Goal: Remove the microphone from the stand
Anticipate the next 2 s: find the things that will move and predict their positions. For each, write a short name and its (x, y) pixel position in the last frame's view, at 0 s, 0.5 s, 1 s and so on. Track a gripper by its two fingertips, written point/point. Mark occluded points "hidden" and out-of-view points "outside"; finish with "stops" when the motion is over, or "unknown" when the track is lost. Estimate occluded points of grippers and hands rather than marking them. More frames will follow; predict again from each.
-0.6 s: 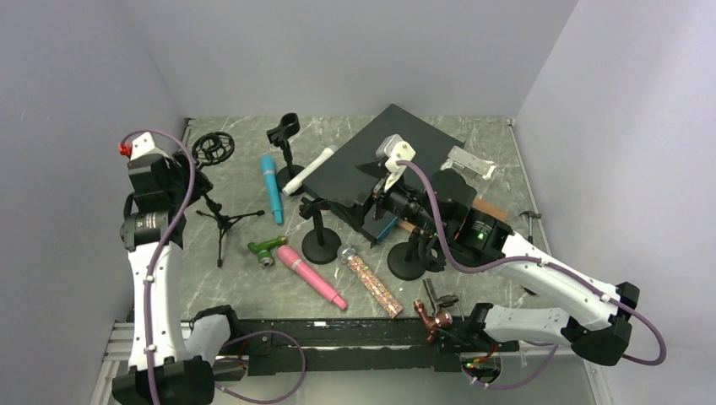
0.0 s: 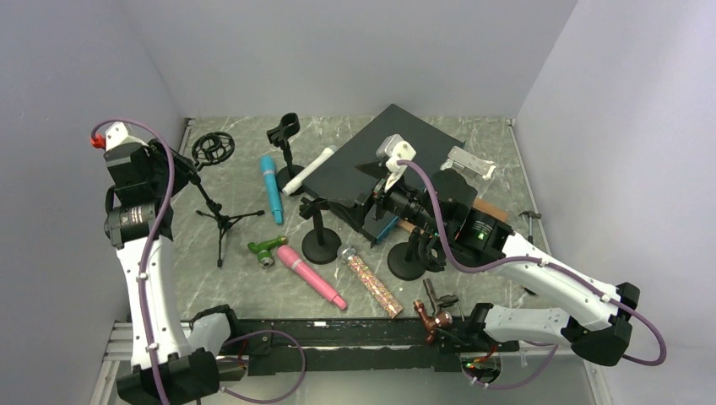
black tripod stand with shock mount: (222, 195) (226, 200) (230, 209) stops
robot's left gripper: (176, 172)/(189, 160) (192, 185)/(200, 178) (199, 217)/(212, 205) (203, 156)/(220, 148) (228, 181)/(248, 182)
robot's right gripper: (329, 199)/(354, 166) (329, 199)/(354, 166) (328, 198)/(353, 165) (373, 179)/(410, 161) (473, 188)/(513, 191)

